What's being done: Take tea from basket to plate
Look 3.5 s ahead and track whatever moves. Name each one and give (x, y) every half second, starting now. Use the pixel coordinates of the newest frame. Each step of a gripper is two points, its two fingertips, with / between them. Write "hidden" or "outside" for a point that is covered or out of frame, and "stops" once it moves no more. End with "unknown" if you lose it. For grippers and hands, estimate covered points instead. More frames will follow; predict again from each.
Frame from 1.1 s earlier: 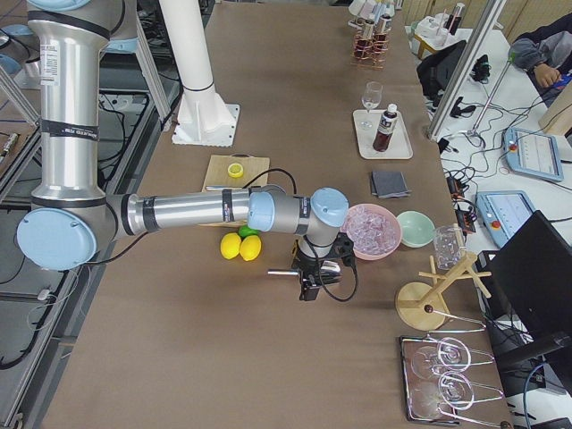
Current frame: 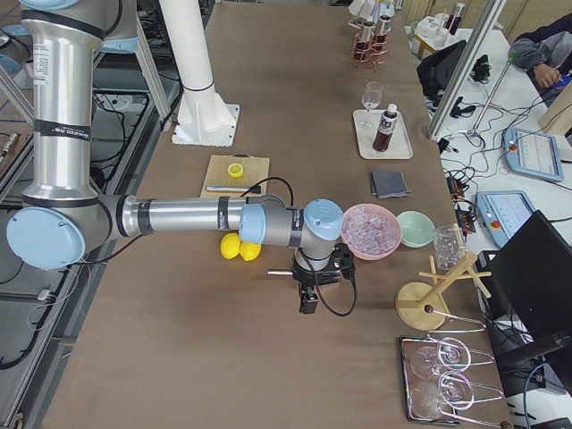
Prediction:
robot's left gripper: outside outside outside outside outside outside stops

